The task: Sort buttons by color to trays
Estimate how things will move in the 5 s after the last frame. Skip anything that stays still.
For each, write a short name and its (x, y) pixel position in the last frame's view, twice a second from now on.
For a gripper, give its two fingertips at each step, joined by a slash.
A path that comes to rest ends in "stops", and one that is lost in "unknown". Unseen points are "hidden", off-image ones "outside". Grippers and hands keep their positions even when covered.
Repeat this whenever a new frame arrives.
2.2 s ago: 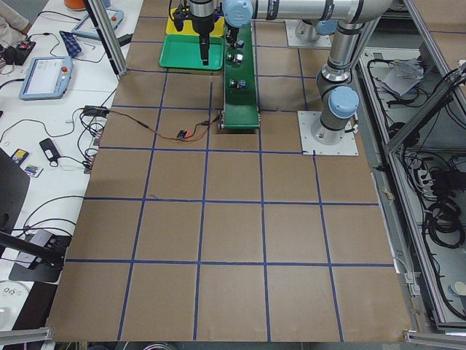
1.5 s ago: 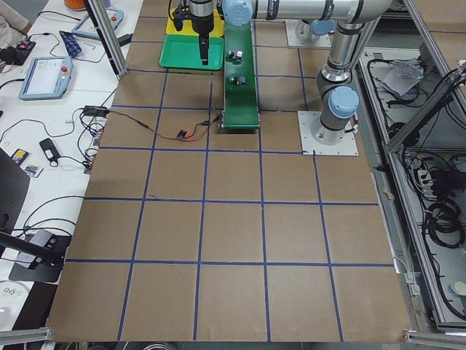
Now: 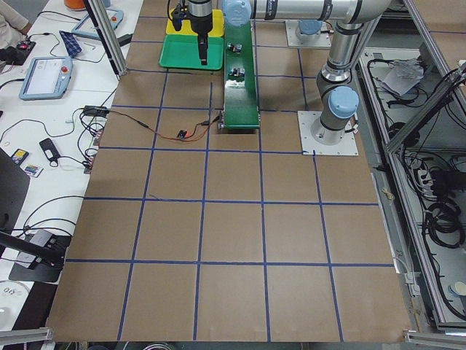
small black push button: (234, 48) (234, 46) (234, 44) (234, 42) (233, 40) (233, 38) (231, 33) hidden hidden hidden hidden
small black push button: (237, 72) (237, 70) (237, 67) (237, 64) (237, 62) (237, 60) (237, 57) (236, 55) (236, 53) (236, 51) (236, 49)
robot's right gripper: (201, 9)/(204, 1) (207, 3)/outside (223, 7)/outside (234, 24)/(239, 15) (235, 36)/(239, 26) (235, 42)/(238, 33) (236, 40)/(238, 36) (221, 28)/(223, 23) (205, 25)/(207, 21) (210, 36)/(211, 29) (215, 34)/(216, 25)

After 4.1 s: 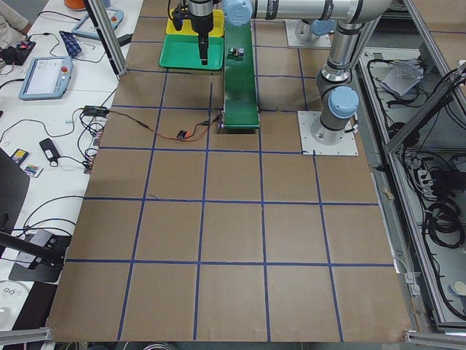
small black push button: (236, 52) (236, 50) (236, 48) (236, 46) (236, 44) (235, 42) (234, 38) (225, 38) (210, 48) (194, 57) (185, 63)
robot's right gripper: (205, 27)/(206, 23) (211, 36)/(211, 28) (218, 34)/(220, 25) (224, 40)/(228, 30) (232, 46)/(235, 36) (234, 47)/(236, 37) (235, 44)/(237, 38) (220, 32)/(222, 27) (200, 29)/(202, 25) (195, 32)/(198, 26) (196, 30)/(200, 22)

